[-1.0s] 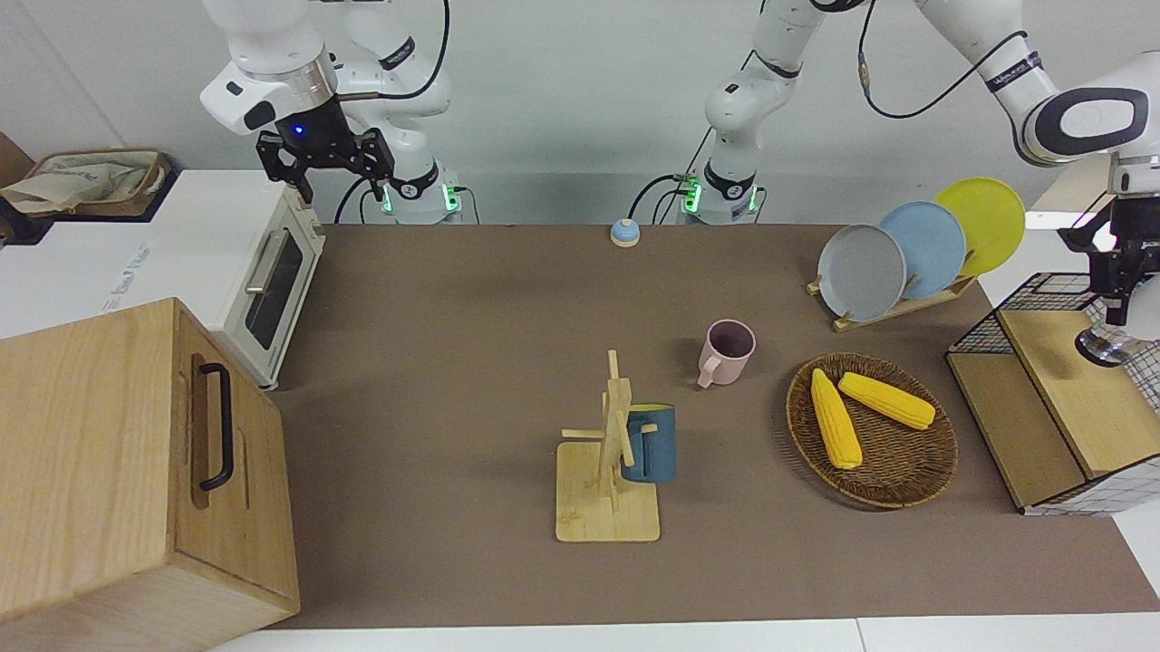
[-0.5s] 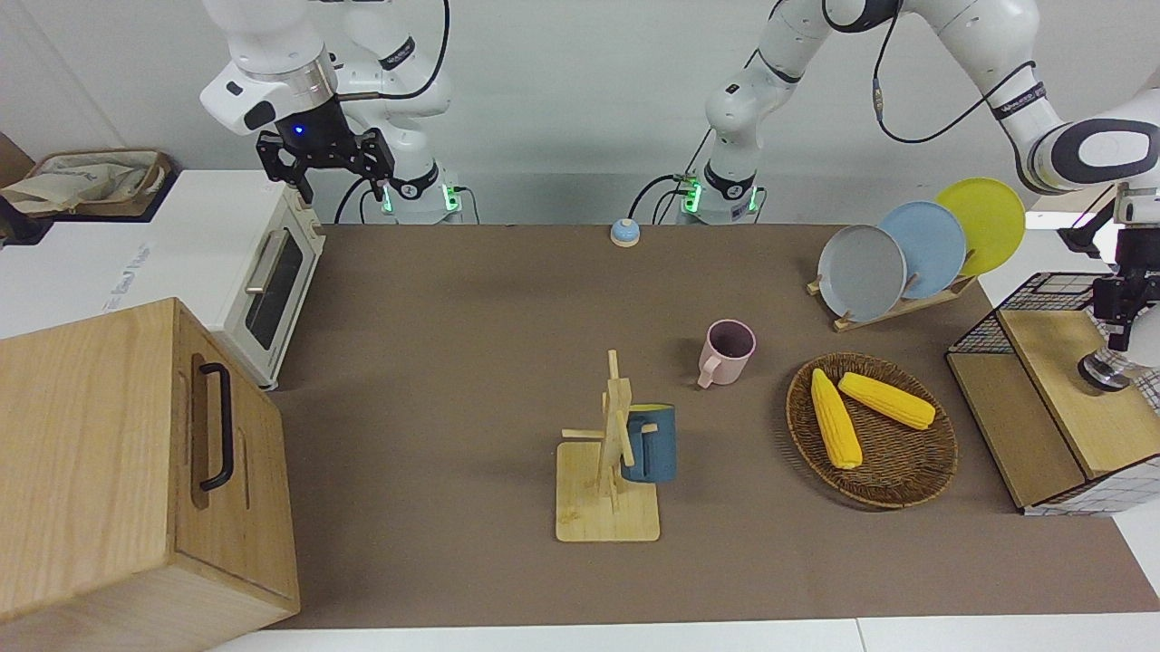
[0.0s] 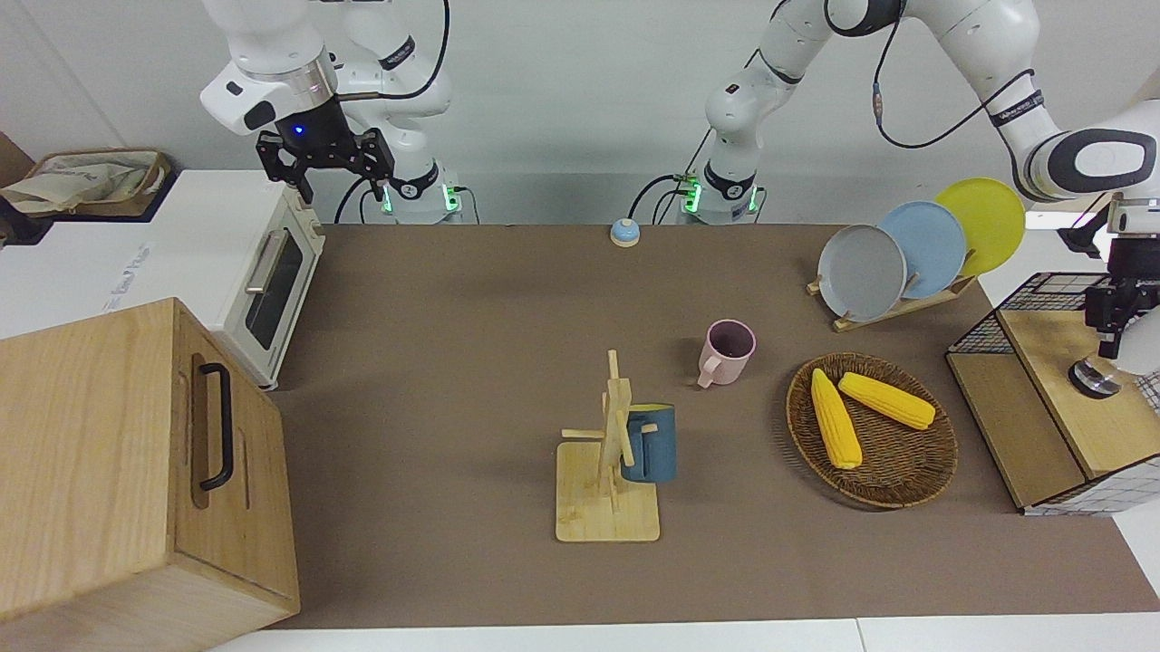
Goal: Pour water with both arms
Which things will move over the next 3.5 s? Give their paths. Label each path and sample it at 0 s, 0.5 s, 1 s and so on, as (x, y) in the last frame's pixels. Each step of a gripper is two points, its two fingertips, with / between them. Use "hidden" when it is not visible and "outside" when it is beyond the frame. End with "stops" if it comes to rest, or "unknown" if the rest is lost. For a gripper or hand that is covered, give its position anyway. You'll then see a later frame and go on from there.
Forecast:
right gripper: (1107, 357)/(1135, 346) (1107, 355)/(1138, 344) (1100, 347)/(1145, 337) (1084, 329)/(1147, 323) (1065, 274)/(1125, 272) (1034, 231)/(1093, 233) (961, 237)/(1024, 238) (906, 243)/(970, 246)

